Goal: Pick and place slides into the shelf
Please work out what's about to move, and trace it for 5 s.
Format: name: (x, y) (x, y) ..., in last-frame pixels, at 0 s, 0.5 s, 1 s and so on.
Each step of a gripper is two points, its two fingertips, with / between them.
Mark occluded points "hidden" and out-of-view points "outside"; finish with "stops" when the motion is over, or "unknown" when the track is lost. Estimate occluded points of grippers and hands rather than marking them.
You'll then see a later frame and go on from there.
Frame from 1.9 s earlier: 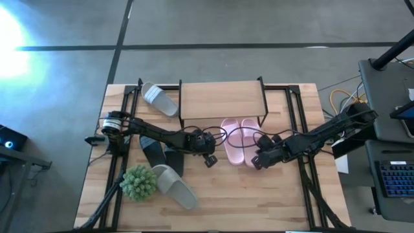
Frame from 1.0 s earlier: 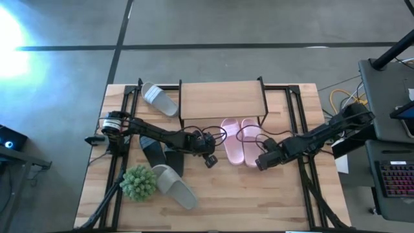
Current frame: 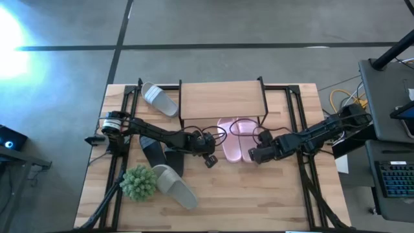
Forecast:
robot's left gripper: (214, 150)/(214, 150) (220, 151)/(220, 151) (221, 144)/(221, 144) (223, 137)/(223, 137) (224, 146)/(224, 146) (199, 145)/(199, 145) (181, 161)/(181, 161) (166, 192)/(166, 192) (169, 202)/(171, 205) (168, 188)/(173, 196) (168, 182)/(174, 189)
robot's right gripper: (258, 147)/(259, 147) (255, 139)/(255, 139) (254, 136)/(254, 135) (254, 137)/(255, 136) (257, 139)/(258, 138) (257, 139)/(258, 139) (257, 137)/(258, 137) stops

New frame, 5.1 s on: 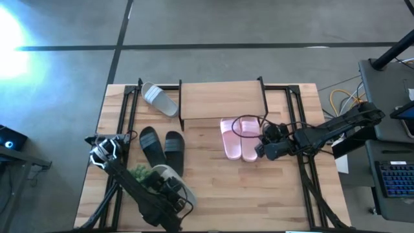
light grey slide: (174, 186) (173, 184) (171, 183) (179, 183) (207, 157) (211, 152) (215, 153) (212, 155) stops
robot's left gripper: (169, 181)/(175, 189) (167, 174)/(173, 181) (167, 175)/(169, 177) (178, 166)/(178, 166) (212, 141)/(212, 141) (216, 138)/(216, 138) (219, 139)/(219, 144) (206, 143)/(207, 150) (185, 150)/(189, 155) (183, 157)/(184, 164) (205, 152)/(205, 159)

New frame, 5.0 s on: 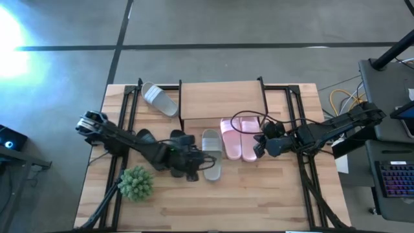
light grey slide: (212, 155) (212, 155) (212, 155) (213, 154) (216, 151) (224, 130) (229, 102) (229, 96) (230, 101) stops
robot's left gripper: (205, 152)/(205, 159) (214, 148)/(216, 154) (214, 146)/(215, 152) (214, 140)/(215, 144) (220, 146)/(220, 146) (219, 97)/(219, 97) (232, 85)/(232, 85) (229, 84)/(229, 84) (228, 86)/(229, 88) (229, 88)/(229, 92) (229, 90)/(230, 94)
robot's right gripper: (254, 137)/(255, 136) (257, 137)/(257, 137) (263, 133)/(263, 133) (263, 134)/(263, 133) (266, 127)/(267, 126) (272, 121)/(272, 121) (280, 111)/(280, 111) (283, 108)/(283, 108) stops

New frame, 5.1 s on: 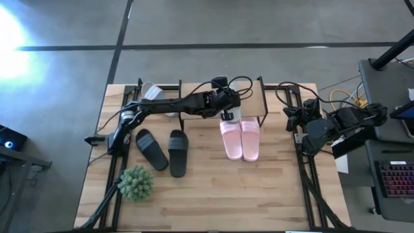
robot's left gripper: (229, 90)/(230, 94) (222, 89)/(224, 93) (213, 98)/(215, 102) (183, 112)/(185, 116) (164, 104)/(168, 105) (159, 104)/(162, 107) (156, 99)/(159, 101) (156, 101)/(159, 104) (156, 101)/(159, 103) (158, 101)/(160, 103) (163, 94)/(166, 96)

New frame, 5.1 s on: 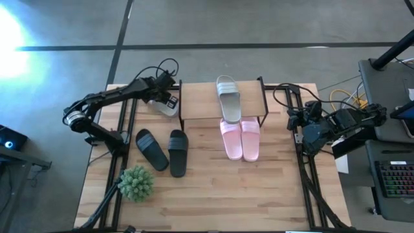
robot's left gripper: (164, 94)/(167, 95) (165, 94)/(168, 96) (160, 95)/(163, 97) (160, 95)/(163, 97) (156, 98)/(158, 100) (153, 99)/(155, 102) (155, 97)/(157, 99) (155, 92)/(157, 94) (152, 91)/(154, 93) stops

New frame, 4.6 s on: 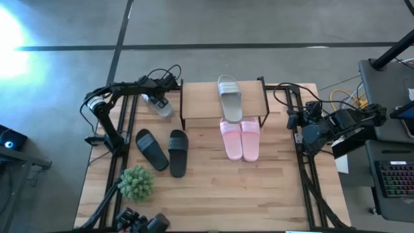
light grey slide: (157, 100) (156, 98) (155, 79) (183, 80) (205, 82) (206, 95) (211, 97) (213, 99) (212, 101) (211, 101) (207, 103)
robot's left gripper: (150, 89)/(152, 91) (151, 92)/(151, 92) (150, 78)/(150, 78) (175, 70)/(175, 70) (199, 70)/(199, 70) (202, 81)/(202, 81) (207, 84)/(208, 85) (211, 84)/(211, 86) (212, 88)/(213, 90) stops
robot's right gripper: (288, 111)/(288, 111) (287, 112)/(288, 112) (287, 113)/(288, 113) (287, 113)/(287, 113) (286, 113)/(286, 113) (285, 113)/(286, 113) (285, 113)/(286, 113) (285, 113)/(286, 113) (285, 113)/(286, 113) (275, 122)/(276, 122) (275, 116)/(275, 116)

